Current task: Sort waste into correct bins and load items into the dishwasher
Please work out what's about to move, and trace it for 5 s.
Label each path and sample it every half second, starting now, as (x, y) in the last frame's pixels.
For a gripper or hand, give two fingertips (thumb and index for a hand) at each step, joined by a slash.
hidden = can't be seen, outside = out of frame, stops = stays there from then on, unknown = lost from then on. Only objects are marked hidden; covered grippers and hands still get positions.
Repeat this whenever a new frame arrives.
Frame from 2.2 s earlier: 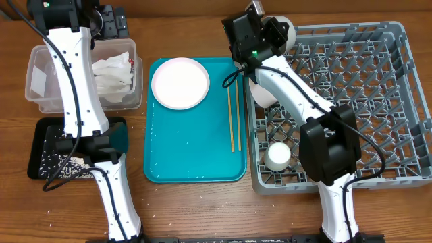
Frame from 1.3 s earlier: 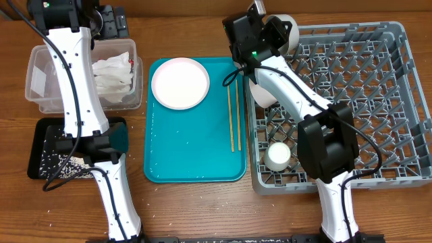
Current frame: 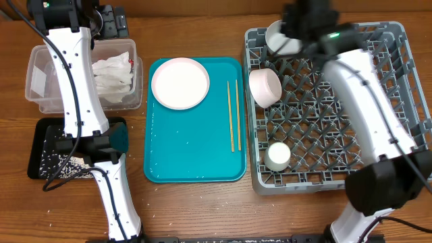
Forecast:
white bowl: (285, 39) (285, 39) (285, 39) (286, 39) (288, 39) hidden (290, 18) (287, 24) (284, 29) (286, 29) (289, 29)
robot's right gripper: (291, 18)/(321, 23) (297, 44)/(306, 50) (299, 54)/(301, 55) (301, 56)/(301, 56) (323, 45)/(323, 45) (301, 11)/(301, 11) (294, 31)/(294, 31) (289, 35)/(289, 35) (290, 33)/(290, 33) (295, 33)/(295, 33) (296, 27)/(296, 27)

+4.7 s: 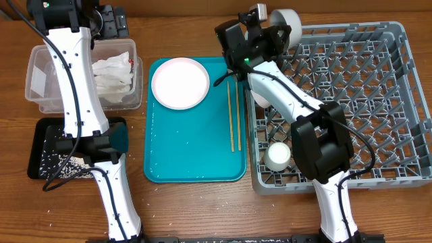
white bowl: (286, 28) (290, 30) (287, 32) (283, 35) (281, 36) (271, 46) (263, 49) stops
robot's right gripper: (291, 31)/(291, 31) (295, 28)/(295, 28) (290, 31)/(290, 31) (287, 32)/(287, 32) (284, 33)/(284, 33) (266, 37)/(278, 30) (245, 15)/(267, 10) (217, 50)/(238, 35) (185, 91)/(212, 86) (194, 96)/(206, 98) (201, 105)/(208, 107)

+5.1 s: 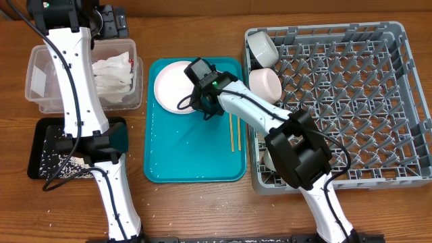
pink plate: (182, 87) (204, 65) (236, 45) (308, 31) (318, 63) (310, 83) (308, 86) stops
robot's right gripper: (202, 107)/(207, 108) (218, 88)/(218, 88) (290, 43)/(290, 43) (364, 44)/(364, 44) (344, 74)/(344, 74) (330, 82)/(342, 82) (294, 68)/(329, 68) (204, 99)/(227, 93) (214, 117)/(231, 112) (217, 121)/(230, 118) (223, 115)/(239, 111)

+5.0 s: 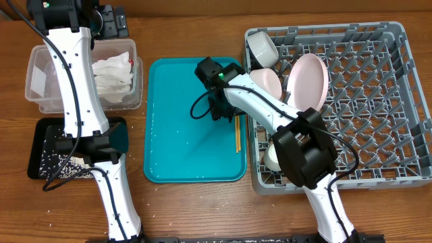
wooden chopstick: (236, 117) (227, 109) (219, 101) (263, 84) (328, 81) (347, 95) (333, 111) stops
robot's right gripper: (223, 115)/(239, 111) (220, 121)/(234, 118) (221, 115)/(221, 115) (261, 68)/(262, 68) (355, 57)/(355, 57) (348, 86)/(358, 87) (327, 71)/(337, 72) (228, 78)/(247, 74) (219, 111)/(234, 108) (224, 117)/(239, 114) (229, 115)/(243, 112)

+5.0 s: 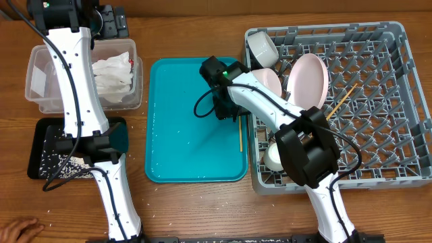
wooden chopstick: (240, 116) (233, 117) (227, 108) (251, 81) (302, 65) (327, 77) (328, 100) (323, 118) (320, 129) stops
human hand: (41, 227)/(36, 220) (36, 235)/(28, 232) (33, 240)/(23, 239) outside outside outside outside outside outside outside outside
robot's right gripper: (229, 115)/(243, 112) (226, 118)/(241, 115) (227, 114)/(227, 114) (258, 69)/(258, 69) (321, 51)/(321, 51) (344, 66)/(344, 66) (350, 98)/(350, 98) (330, 115)/(338, 122) (315, 99)/(339, 112) (318, 108)/(362, 121) (345, 88)/(389, 101)

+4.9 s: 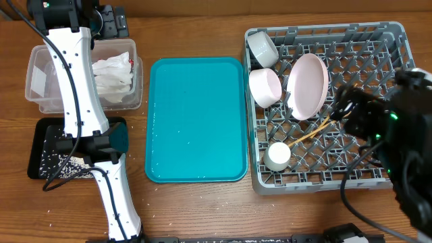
robot's left gripper: (85, 35)/(123, 29) (85, 35)/(123, 29) (86, 35)/(123, 29) (86, 35)/(123, 29) (86, 35)/(123, 29) (86, 38)/(123, 32) (71, 3)/(117, 1) (100, 92)/(143, 98) (112, 131)/(151, 136) (115, 141)/(153, 145) (115, 141)/(152, 145)
robot's right gripper: (342, 88)/(386, 105) (337, 125)/(375, 131) (318, 136)/(352, 136) stops

